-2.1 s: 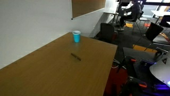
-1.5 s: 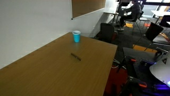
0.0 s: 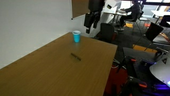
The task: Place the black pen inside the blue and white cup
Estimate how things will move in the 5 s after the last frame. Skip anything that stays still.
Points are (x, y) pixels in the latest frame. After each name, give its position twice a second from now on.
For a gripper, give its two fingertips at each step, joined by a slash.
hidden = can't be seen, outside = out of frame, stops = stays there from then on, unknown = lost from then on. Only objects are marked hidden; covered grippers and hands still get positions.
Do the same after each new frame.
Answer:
black pen: (76, 57) (76, 57) (76, 57) (76, 57) (76, 57) (76, 57) (76, 57) (76, 57) (75, 57) (75, 57) (77, 52)
gripper: (94, 28)/(88, 33) (89, 34)/(82, 39) (88, 36)/(82, 41) (86, 43)/(79, 47) (83, 50)/(77, 54) (79, 52)/(71, 56) (77, 52)/(70, 56) (76, 54)/(70, 57) (74, 55)/(71, 56) (73, 56)/(72, 56) (72, 53)/(71, 53)

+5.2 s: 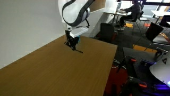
black pen: (78, 51) (81, 42) (78, 38) (75, 34) (74, 31) (73, 28) (74, 27) (75, 26) (77, 26) (78, 26) hidden
gripper: (74, 49)/(73, 50) (78, 41)/(77, 41) (75, 35)/(74, 36) (74, 30)/(73, 30) (75, 24)/(73, 24) (74, 24)/(73, 24) (73, 20)/(72, 20) (78, 17)/(77, 17) (80, 20)/(80, 19) (81, 20)/(80, 19) (80, 21)/(80, 21)

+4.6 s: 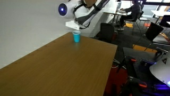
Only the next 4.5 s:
black pen: (78, 26) hidden hidden hidden hidden hidden hidden (77, 35) stops
gripper: (81, 20)/(80, 20) (80, 22)/(79, 21) (79, 24)/(78, 24) (78, 26)/(77, 26) (78, 27)/(77, 27) (79, 28)/(74, 27) (79, 27)/(73, 25) (79, 21)/(72, 19) (81, 19)/(73, 15) unknown

